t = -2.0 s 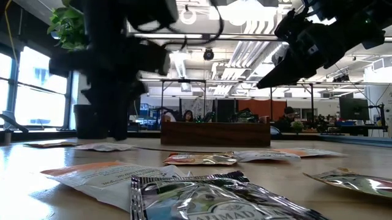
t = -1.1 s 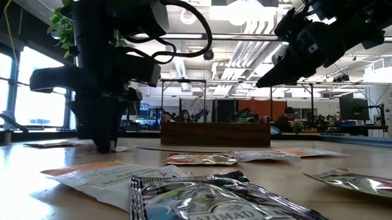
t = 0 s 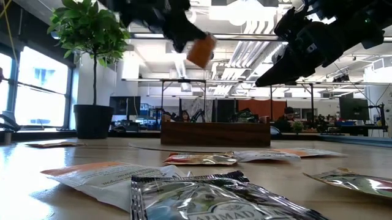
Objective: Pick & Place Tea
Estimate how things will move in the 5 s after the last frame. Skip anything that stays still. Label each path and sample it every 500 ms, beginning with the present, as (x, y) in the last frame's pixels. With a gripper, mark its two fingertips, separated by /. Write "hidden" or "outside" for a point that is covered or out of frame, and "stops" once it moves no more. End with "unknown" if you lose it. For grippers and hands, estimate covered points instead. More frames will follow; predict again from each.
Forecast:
white and orange Tazo tea packet: (202, 51) (210, 87) (212, 104) (211, 112) (213, 119) stops
robot's left gripper: (207, 38)/(207, 38) (218, 87)/(218, 87) (219, 89)/(219, 89) (223, 100)/(223, 100) (217, 108)/(218, 107) (214, 104)/(220, 100) (225, 87)/(231, 83) (203, 46)/(204, 44) (166, 36)/(167, 34) (154, 59)/(155, 58) (154, 61)/(155, 59)
robot's right gripper: (258, 82)/(256, 84) (258, 82)/(256, 84) (258, 82)/(256, 84) (258, 82)/(256, 84) (258, 82)/(256, 84) (259, 81)/(256, 84) (258, 79)/(255, 82) (267, 88)/(264, 92) (272, 119)/(272, 123) (311, 141)/(314, 140) (306, 142)/(310, 141)

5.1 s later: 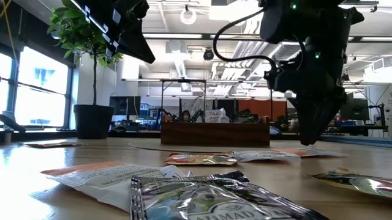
white and orange Tazo tea packet: (307, 152) (305, 151) (277, 133) (242, 112) (218, 103) (221, 112) (219, 115) (217, 116) (215, 116) (210, 116) (206, 117)
robot's right gripper: (307, 144)/(311, 143) (310, 161)/(313, 159) (309, 146)/(309, 146) (230, 87)/(230, 87) (221, 92)/(221, 92) (223, 97)/(223, 97) (218, 98)/(218, 98) (219, 99)/(216, 96) (225, 101)/(222, 97) (217, 122)/(217, 121) (210, 122)/(210, 122)

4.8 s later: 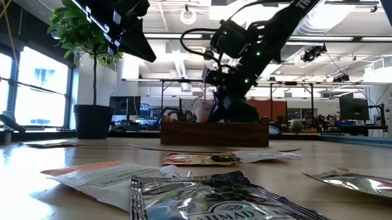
white and orange Tazo tea packet: (266, 156) (266, 156) (266, 156) (266, 156) (266, 156) (262, 156) (256, 153) stops
robot's left gripper: (156, 59)/(157, 58) (156, 59)/(157, 58) (156, 67)/(157, 66) (161, 72)/(163, 69) (161, 71)/(161, 68) (160, 71)/(161, 67) (161, 70)/(161, 66) (187, 84)/(185, 79) (207, 110)/(212, 92) (218, 140)/(229, 124) (243, 138)/(256, 117)
robot's right gripper: (209, 123)/(209, 122) (210, 119)/(210, 119) (227, 72)/(226, 72) (269, 115)/(256, 113) (293, 174)/(271, 161) (291, 176)/(284, 172) (276, 120)/(275, 119) (281, 124)/(273, 120) (286, 141)/(273, 133) (271, 150)/(259, 137) (271, 147)/(259, 134)

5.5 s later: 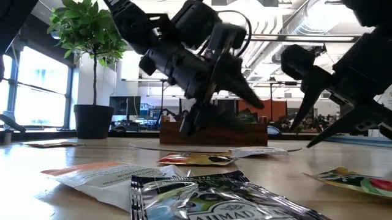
white and orange Tazo tea packet: (258, 152) (258, 152) (258, 152) (262, 147) (262, 144) (251, 111) (232, 78) (224, 93) (227, 85) (237, 71) (245, 65)
robot's left gripper: (250, 130)/(263, 107) (228, 143)/(245, 126) (224, 154)/(242, 139) (233, 150)/(251, 134) (233, 143)/(248, 126) (229, 47)/(233, 23) (220, 19)/outside (213, 31)/(212, 8) (192, 71)/(197, 57) (195, 89)/(203, 78) (216, 80)/(225, 67)
robot's right gripper: (307, 146)/(291, 133) (300, 149)/(283, 136) (291, 149)/(275, 137) (269, 153)/(255, 140) (266, 146)/(264, 144) (257, 105)/(257, 105) (227, 80)/(228, 80) (225, 92)/(225, 92) (227, 87)/(227, 86) (243, 74)/(244, 74) (254, 62)/(254, 62)

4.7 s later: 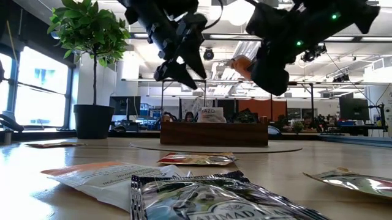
white and orange Tazo tea packet: (242, 67) (247, 63) (252, 60) (255, 57) (253, 55) (248, 62) (226, 80) (210, 97) (205, 112) (204, 114) (205, 116)
robot's left gripper: (197, 88)/(206, 77) (226, 73)/(235, 59) (241, 53)/(248, 37) (244, 55)/(251, 40) (246, 50)/(247, 48) (241, 54)/(241, 54) (222, 75)/(222, 75) (203, 85)/(203, 85) (202, 107)/(202, 107) (201, 106)/(202, 107) (198, 107)/(201, 107)
robot's right gripper: (249, 67)/(249, 67) (259, 56)/(259, 55) (260, 56)/(260, 56) (260, 56)/(260, 56) (257, 58)/(258, 55) (254, 62)/(256, 53) (256, 55)/(257, 51) (264, 74)/(264, 72) (265, 76)/(265, 75) stops

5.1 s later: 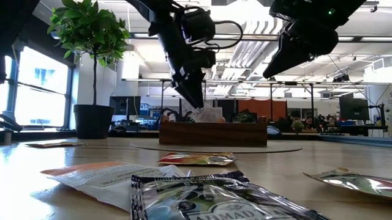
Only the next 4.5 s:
white and orange Tazo tea packet: (205, 117) (205, 117) (205, 116) (205, 114) (205, 97) (208, 111) (209, 115) stops
robot's left gripper: (198, 107)/(202, 107) (198, 109)/(203, 108) (199, 109)/(199, 109) (198, 106)/(198, 106) (196, 86)/(196, 86) (194, 106)/(194, 106) (196, 111)/(196, 111) (196, 111)/(196, 111) (191, 105)/(192, 106) (187, 52)/(188, 50)
robot's right gripper: (265, 77)/(265, 75) (265, 77)/(265, 75) (265, 77)/(265, 75) (265, 77)/(265, 75) (265, 77)/(264, 75) (265, 77)/(265, 75) (265, 77)/(265, 75) (264, 76)/(264, 74) (247, 97)/(249, 94) (222, 84)/(222, 86)

